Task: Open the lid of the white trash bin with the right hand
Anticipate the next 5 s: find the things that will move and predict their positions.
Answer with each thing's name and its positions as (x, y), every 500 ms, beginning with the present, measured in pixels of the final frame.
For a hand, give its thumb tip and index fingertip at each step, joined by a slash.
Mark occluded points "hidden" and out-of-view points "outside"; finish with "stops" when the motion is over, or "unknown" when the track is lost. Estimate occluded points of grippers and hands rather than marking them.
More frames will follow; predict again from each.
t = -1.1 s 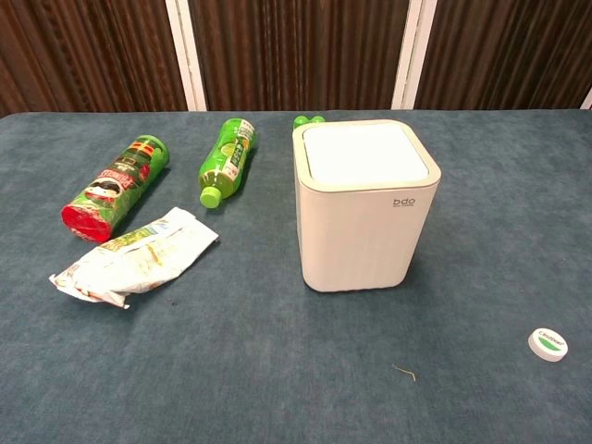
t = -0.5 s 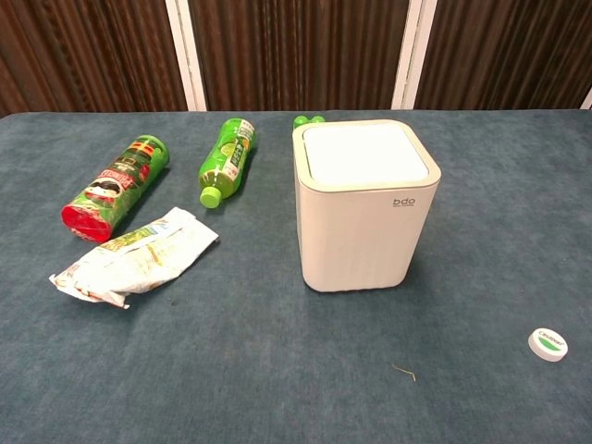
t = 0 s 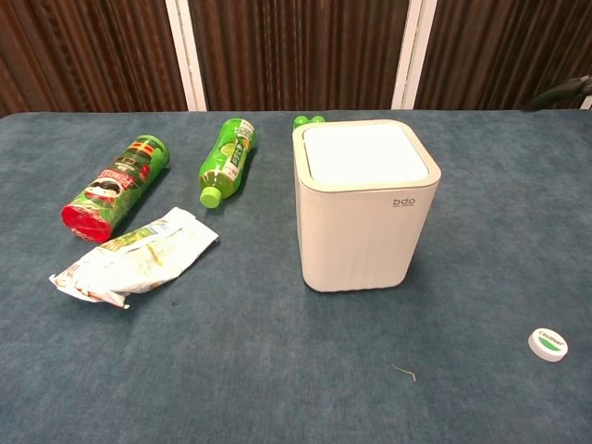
white trash bin lid: (364, 153) (364, 153) (364, 152) (364, 148) (360, 127) (353, 102) stops
white bottle cap with green logo: (548, 344) (548, 344) (548, 344) (548, 344) (548, 344) (548, 344) (548, 344) (548, 344) (548, 344) (551, 346) (556, 314)
right robot hand: (590, 171)/(519, 108) (571, 203)/(449, 150) (530, 205)/(421, 160) (518, 196)/(414, 151) (528, 179)/(424, 133) outside outside (590, 356)/(561, 309) (586, 364)/(544, 320) (576, 366)/(540, 329) (572, 328)/(545, 296)

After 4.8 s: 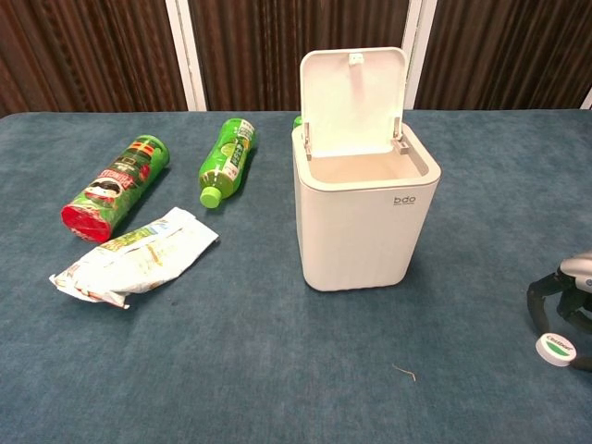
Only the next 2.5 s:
white bottle cap with green logo: (556, 350) (557, 259) (515, 180) (420, 150) hidden hidden
right robot hand: (572, 364)/(544, 333) (573, 275)/(548, 241) (530, 195)/(509, 161) (433, 162)/(415, 131) (427, 164)/(386, 95) outside

